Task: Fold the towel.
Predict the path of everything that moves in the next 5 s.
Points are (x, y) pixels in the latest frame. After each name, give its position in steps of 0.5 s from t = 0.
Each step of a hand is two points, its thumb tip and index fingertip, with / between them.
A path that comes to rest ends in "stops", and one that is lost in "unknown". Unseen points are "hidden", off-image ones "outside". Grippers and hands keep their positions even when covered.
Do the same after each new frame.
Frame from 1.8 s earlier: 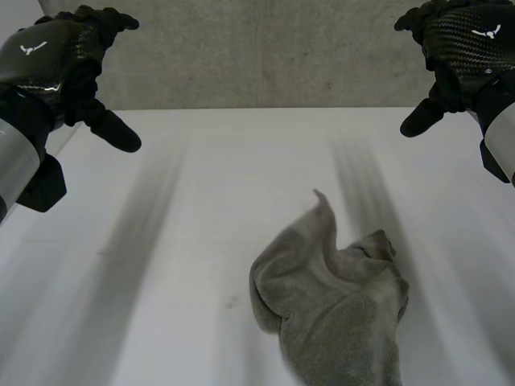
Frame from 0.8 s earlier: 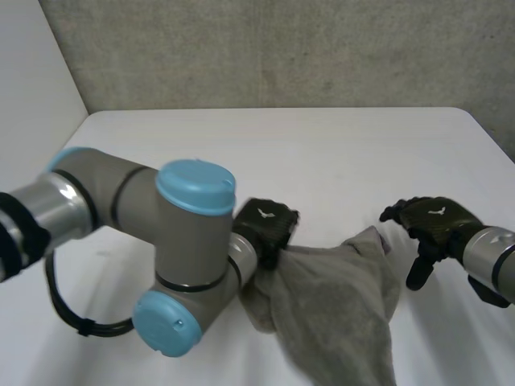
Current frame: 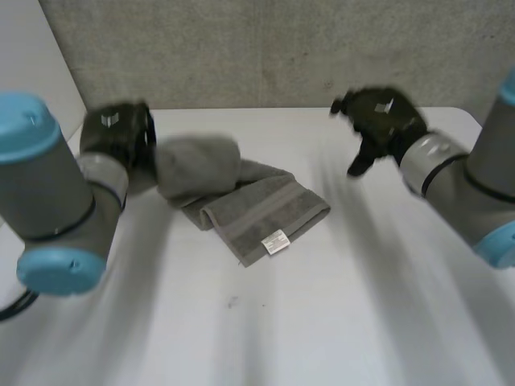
gray towel: (229, 192) (189, 147) (203, 123) (193, 142) (245, 225) (265, 246) (274, 253) (280, 248) (263, 137) (256, 120) (274, 194)
left robot hand: (147, 166)/(154, 153) outside outside (121, 24)/(133, 8) (147, 195)/(150, 168) (223, 256)/(259, 207) (265, 277)/(299, 242) (220, 252)/(238, 230) outside (160, 172)/(170, 158) (169, 210)/(178, 192)
right robot hand: (352, 174)/(332, 112) (275, 251)/(258, 185) (235, 257)/(227, 235) (264, 203)/(259, 174) (335, 195)/(319, 174) (349, 226)/(331, 205) (356, 236)/(338, 216) (365, 257)/(345, 238) (378, 146)/(361, 127) (355, 127)/(344, 106) (376, 235)/(355, 185)

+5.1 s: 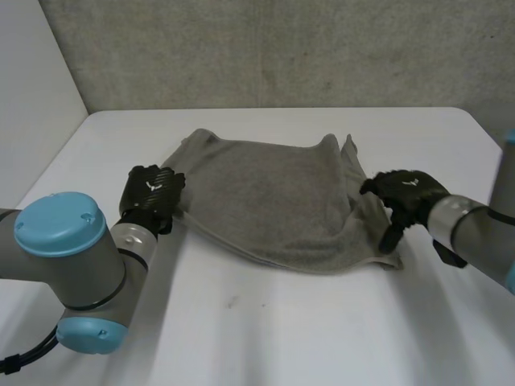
left robot hand: (171, 220)/(180, 201) (169, 219)/(178, 200) (154, 237)/(171, 183) (159, 229)/(187, 182) (162, 231)/(194, 199) (165, 225)/(189, 205) (152, 241)/(191, 204) (162, 234)/(199, 200) (140, 242)/(182, 212) (130, 248)/(166, 221) (135, 237)/(154, 222)
right robot hand: (385, 249)/(362, 191) (393, 243)/(380, 217) (416, 232)/(405, 212) (421, 235)/(408, 214) (420, 239)/(407, 219) (420, 240)/(407, 220) (420, 241)/(407, 220) (420, 242)/(406, 222) (419, 244)/(406, 224) (421, 245)/(407, 225) (424, 245)/(409, 224)

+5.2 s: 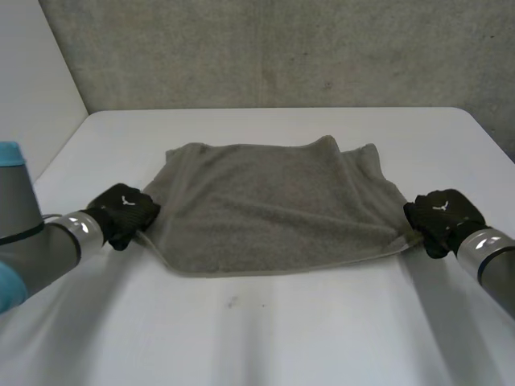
gray towel: (271, 209) (270, 202) (275, 246) (264, 175) (247, 135) (223, 144) (205, 147) (196, 143) (257, 161) (298, 185) (271, 55)
left robot hand: (137, 233)/(150, 223) (48, 175)/(64, 158) (103, 230)/(113, 209) (110, 181)/(118, 163) (114, 136)/(123, 119) (115, 97)/(128, 77) (104, 64)/(120, 43) (76, 39)/(90, 18) (70, 103)/(81, 79) (98, 187)/(108, 171) outside
right robot hand: (426, 244)/(410, 224) (496, 164)/(476, 141) (433, 236)/(407, 216) (419, 188)/(391, 159) (394, 173)/(368, 134) (355, 208)/(334, 158) (339, 216)/(325, 170) (359, 185)/(354, 163) (441, 110)/(433, 92) (439, 202)/(415, 183) outside

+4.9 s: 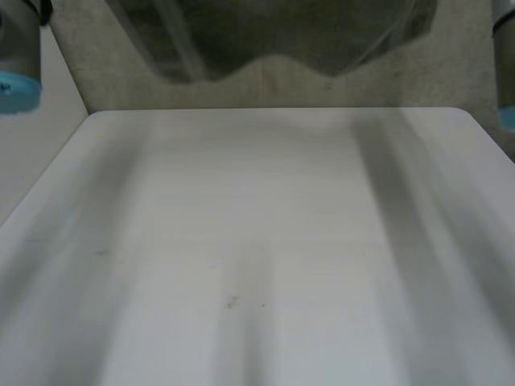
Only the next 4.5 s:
gray towel: (272, 20) (270, 175) (278, 234) (283, 225) (288, 221) stops
left robot hand: outside (120, 183)/(131, 167) (85, 243)/(98, 228) (111, 201)/(121, 182) (134, 209)/(143, 175) (156, 217)/(164, 169) (151, 235)/(159, 180) (151, 235)/(157, 178) stops
right robot hand: outside (394, 194)/(375, 173) (432, 269)/(406, 251) (400, 197)/(385, 177) (406, 182)/(387, 144) (412, 167)/(389, 111) (429, 177)/(415, 140) (431, 221)/(415, 180) (433, 242)/(423, 216) (451, 221)/(445, 202)

